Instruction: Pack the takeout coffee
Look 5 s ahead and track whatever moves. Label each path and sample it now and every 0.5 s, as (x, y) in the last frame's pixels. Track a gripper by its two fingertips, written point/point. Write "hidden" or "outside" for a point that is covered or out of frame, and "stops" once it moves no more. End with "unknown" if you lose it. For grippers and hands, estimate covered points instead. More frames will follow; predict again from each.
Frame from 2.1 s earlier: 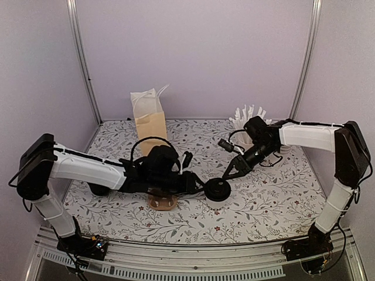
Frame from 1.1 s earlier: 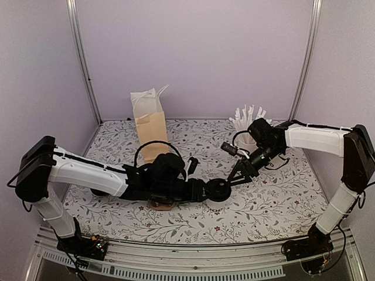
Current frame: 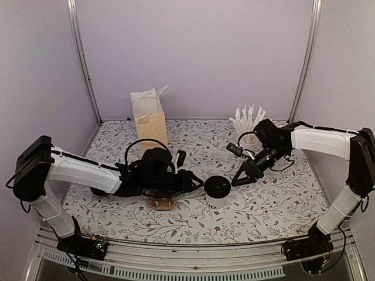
robot's left gripper: (195, 185)/(203, 183) (199, 188)/(206, 185) (201, 187)/(206, 185) (203, 187)/(206, 185) (201, 182)/(209, 180) (201, 169)/(214, 171) (182, 150)/(206, 161) (176, 142)/(201, 156) (209, 144)/(228, 163) (207, 170)/(225, 186) (208, 172)/(224, 186)
robot's right gripper: (233, 184)/(234, 181) (233, 182)/(235, 181) (231, 183)/(233, 183) (231, 185)/(233, 186) (232, 179)/(234, 177) (245, 169)/(249, 160) (271, 164)/(278, 151) stops

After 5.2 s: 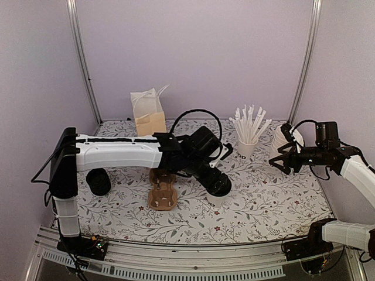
white coffee cup with black lid: (218, 190) (217, 189) (216, 188) (216, 187) (210, 160) (214, 147) stops
robot's left gripper: (208, 170)/(224, 185) (210, 170)/(227, 187) (210, 173)/(226, 189) (211, 172)/(225, 187) (203, 145)/(218, 155) (207, 133)/(220, 142) (208, 133)/(223, 143) (209, 119)/(225, 131) (145, 102)/(164, 106) (122, 114)/(134, 113) (129, 109)/(133, 108)

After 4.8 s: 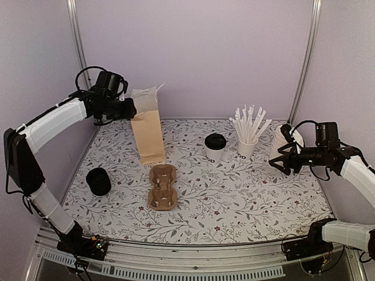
brown paper bag with white handles: (148, 126) (147, 125) (147, 125) (146, 122) (144, 113) (155, 117) (189, 146) (203, 162) (211, 174) (212, 167) (211, 158)
robot's left gripper: (127, 113)/(135, 112) (130, 99)/(130, 99) (125, 94)/(138, 92) (131, 97)/(139, 97) (137, 86)/(137, 86) (154, 60)/(154, 60) (168, 89)/(168, 89) (196, 112)/(196, 112) (212, 130)/(212, 130) (209, 121)/(209, 121) (192, 105)/(200, 111)

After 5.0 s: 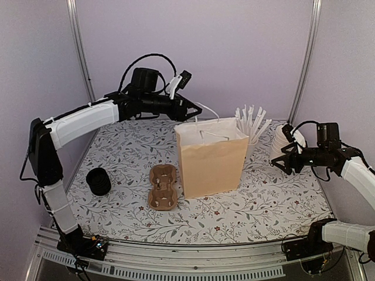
brown paper bag with white handles: (211, 157) (211, 157) (211, 157) (211, 157) (213, 158) (223, 158) stops
brown cardboard cup carrier: (162, 187) (162, 187) (162, 187) (163, 187) (167, 191) (179, 204) (180, 204) (180, 203) (175, 199) (162, 189) (162, 189)
robot's left gripper: (192, 105)/(200, 111) (147, 122)/(159, 125) (157, 174)/(157, 174) (164, 194)/(164, 194) (177, 205)/(177, 205) (201, 216)/(201, 216) (175, 196)/(180, 213) (156, 174)/(165, 185) (149, 177)/(159, 184) (127, 183)/(139, 185) (153, 174)/(161, 179)

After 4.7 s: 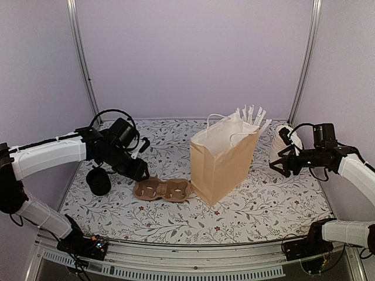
brown cardboard cup carrier: (162, 189) (162, 189) (162, 190) (160, 193) (158, 197) (157, 199) (157, 199) (156, 198) (155, 178) (149, 148) (143, 135)
robot's left gripper: (138, 174)/(148, 178) (153, 178)/(161, 183) (144, 193)/(148, 194) (156, 208)/(159, 210) (153, 191)/(164, 196) (152, 193)/(162, 197) (153, 197)/(161, 200) (154, 198)/(159, 200) (155, 178)/(159, 180) (146, 144)/(150, 145) (139, 133)/(143, 134)
robot's right gripper: (271, 165)/(279, 154) (271, 165)/(280, 154) (271, 165)/(280, 154) (271, 165)/(279, 155) (271, 166)/(279, 155) (271, 166)/(279, 155) (271, 166)/(279, 155) (271, 166)/(279, 155) (271, 166)/(279, 155) (267, 109)/(275, 99) (232, 120)/(236, 104)

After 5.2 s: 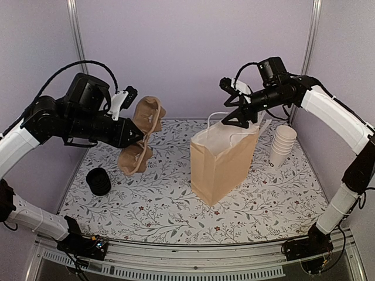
brown paper bag with white handles: (223, 158) (223, 158) (211, 171) (201, 162) (198, 158) (198, 157) (198, 157) (198, 159) (198, 164) (197, 171) (198, 173)
brown cardboard cup carrier: (142, 135) (138, 134) (138, 120) (142, 113) (159, 89) (162, 83) (156, 90) (156, 91) (166, 93) (188, 103) (199, 126)
robot's left gripper: (138, 135)/(142, 136) (133, 134)/(138, 135) (133, 120)/(138, 121) (137, 112)/(141, 113) (153, 85)/(157, 89) (153, 79)/(157, 83) (149, 89)/(153, 94) (149, 89)/(153, 94) (158, 93)/(161, 98) (183, 102)/(186, 108) (197, 124)/(198, 130)
robot's right gripper: (223, 122)/(225, 106) (213, 119)/(213, 119) (211, 116)/(211, 116) (201, 121)/(202, 118) (201, 119)/(205, 110) (199, 128)/(204, 114) (207, 120)/(210, 113) (206, 124)/(206, 123) (209, 130)/(209, 130) (209, 136)/(209, 136) (208, 140)/(208, 140)

